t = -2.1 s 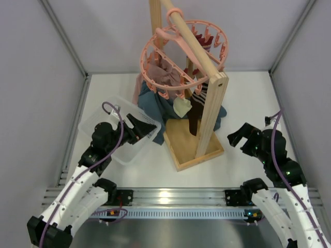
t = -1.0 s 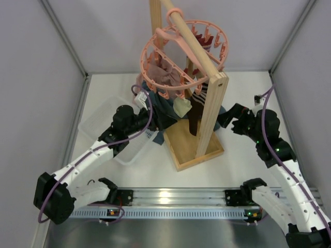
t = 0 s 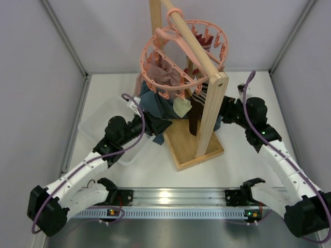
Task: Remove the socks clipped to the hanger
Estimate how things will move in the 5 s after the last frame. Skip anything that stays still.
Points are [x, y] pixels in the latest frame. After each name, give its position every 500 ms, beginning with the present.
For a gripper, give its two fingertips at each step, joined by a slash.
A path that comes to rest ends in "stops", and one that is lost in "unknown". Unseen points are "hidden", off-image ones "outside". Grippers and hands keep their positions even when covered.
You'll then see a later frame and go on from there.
pale yellow sock: [182, 106] [182, 106] [182, 106] [182, 106] [181, 106] [181, 102] [175, 103] [172, 108] [173, 109] stops
robot's left gripper: [165, 120]/[172, 121] [145, 108]/[154, 109] [155, 104]/[163, 105] [175, 121]/[185, 123] [175, 114]/[186, 116] [184, 111]/[184, 111] [174, 115]/[174, 115] [174, 118]/[174, 118] [174, 121]/[174, 121] [174, 122]/[174, 122] [174, 124]/[174, 124]
robot's right gripper: [206, 109]/[218, 111] [208, 105]/[220, 106] [204, 107]/[216, 108] [206, 106]/[219, 107] [218, 106]/[233, 109] [215, 112]/[229, 114] [221, 122]/[234, 122] [226, 129]/[235, 123] [231, 140]/[238, 130] [223, 128]/[235, 124] [226, 130]/[239, 127]

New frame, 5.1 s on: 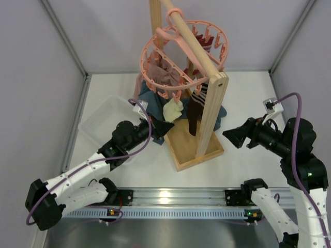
pale yellow sock: [173, 111] [171, 112] [170, 113] [170, 114] [166, 116] [164, 118] [164, 118] [164, 118] [164, 118] [164, 118] [163, 121]
brown sock with white stripes: [196, 111] [195, 112] [195, 112] [194, 113] [192, 113] [191, 114] [190, 115] [190, 115] [189, 115] [190, 114] [187, 116]
robot's left gripper: [173, 124]/[173, 124] [172, 124]/[172, 124] [171, 126]/[171, 126] [171, 128]/[171, 128] [167, 131]/[167, 131] [165, 132]/[165, 132] [164, 133]/[164, 133] stops
robot's right gripper: [224, 131]/[236, 128] [222, 139]/[228, 129] [213, 138]/[215, 126] [176, 164]/[182, 149] [159, 145]/[177, 131] [155, 110]/[174, 103] [156, 99]/[174, 93] [157, 97]/[173, 92] [159, 96]/[171, 93] [162, 94]/[171, 92] [165, 92]/[169, 92]

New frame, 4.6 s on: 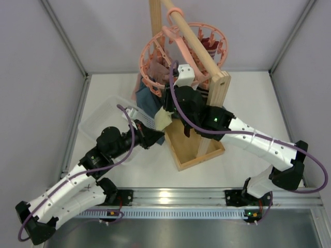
pale yellow sock: [164, 118] [159, 122] [131, 130] hidden hidden [120, 143] stops
brown sock with white stripes: [190, 114] [187, 116] [189, 115] [189, 115] [188, 115] [188, 115] hidden [181, 117] [179, 117] [174, 118] [171, 117]
robot's left gripper: [164, 133]/[164, 133] [158, 134]/[158, 134] [129, 129]/[129, 129] [116, 133]/[133, 129] [147, 125]/[160, 125] [171, 128]/[187, 132] [179, 126]/[192, 128] [184, 126]/[184, 126] [177, 128]/[177, 128] [173, 129]/[173, 129] [164, 131]/[164, 131]
robot's right gripper: [164, 93]/[169, 92] [165, 92]/[169, 92] [166, 93]/[169, 93] [166, 93]/[170, 93] [165, 94]/[169, 93] [164, 94]/[167, 93] [165, 94]/[169, 93] [162, 96]/[174, 94] [162, 105]/[176, 101] [171, 114]/[185, 109] [174, 105]/[189, 101]

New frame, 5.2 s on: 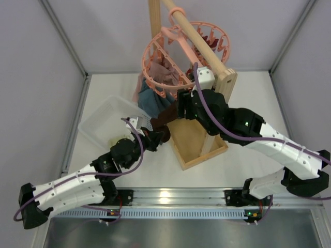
brown sock with white stripes: [170, 117] [167, 119] [172, 121] [178, 117] [179, 117] [179, 119] [180, 124] [178, 125] [182, 128] [187, 130] [188, 131]
pink round clip hanger: [186, 57] [186, 57] [185, 58] [186, 57] [187, 58] [189, 61] [194, 67] [194, 68] [194, 68] [194, 67] [194, 65]
wooden stand: [198, 89] [198, 89] [198, 89] [198, 89] [201, 90] [202, 91] [206, 95] stops
robot's left gripper: [163, 132]/[163, 132] [160, 132]/[160, 132] [167, 131]/[167, 131] [172, 135]/[172, 135] [172, 134]/[172, 134] [173, 136]/[173, 136] [171, 136]/[171, 136] [172, 138]/[172, 138] [165, 138]/[172, 141] [164, 107]/[172, 109] [171, 104]/[181, 105]
robot's right gripper: [177, 102]/[193, 98] [171, 104]/[185, 100] [165, 120]/[177, 114] [172, 128]/[184, 122] [179, 135]/[190, 130] [177, 134]/[187, 130] [188, 133]/[197, 131] [177, 128]/[188, 126] [183, 122]/[183, 122] [185, 121]/[186, 121] [188, 121]/[188, 120]

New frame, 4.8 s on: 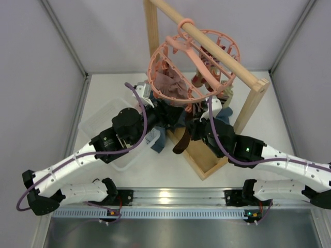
brown sock with white stripes: [188, 131] [188, 131] [183, 130] [166, 129] [156, 129] [147, 133] [146, 134] [148, 134] [151, 131] [154, 130] [155, 131]
pink round clip hanger: [193, 67] [196, 62] [195, 64] [192, 68] [190, 71] [190, 71] [191, 70] [191, 69] [188, 67] [186, 65] [186, 65]
robot's left gripper: [172, 106]/[183, 107] [171, 94]/[176, 94] [164, 88]/[170, 87] [143, 101]/[151, 100] [121, 109]/[130, 108] [129, 128]/[136, 127] [140, 133]/[150, 133] [147, 130]/[147, 130] [151, 129]/[151, 129] [153, 130]/[153, 130] [155, 132]/[155, 132]
robot's right gripper: [186, 121]/[187, 121] [188, 121]/[188, 121] [180, 126]/[180, 126] [160, 124]/[160, 124] [140, 121]/[140, 121] [143, 119]/[143, 119] [143, 120]/[143, 120] [139, 123]/[142, 122] [152, 122]/[162, 117] [162, 112]/[173, 107] [166, 118]/[177, 113]

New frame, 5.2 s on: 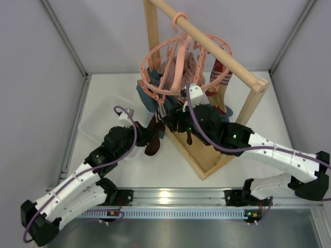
brown sock with white stripes: [155, 131] [155, 131] [156, 132] [158, 133] [158, 133] [154, 141] [135, 136] [118, 137] [119, 140] stops
robot's left gripper: [155, 132]/[155, 132] [155, 132]/[155, 132] [156, 132]/[156, 132] [157, 134]/[157, 134] [158, 135]/[158, 135] [155, 133]/[155, 133] [129, 124]/[129, 124] [111, 130]/[127, 121] [134, 127]/[145, 124] [160, 138]/[174, 140] [163, 135]/[177, 140]
robot's right gripper: [166, 116]/[178, 111] [168, 112]/[180, 108] [165, 109]/[176, 103] [155, 104]/[167, 98] [161, 97]/[165, 95] [163, 95]/[165, 95] [164, 97]/[167, 96] [166, 99]/[169, 98] [160, 100]/[162, 99] [156, 100]/[158, 99] [154, 100]/[158, 99]

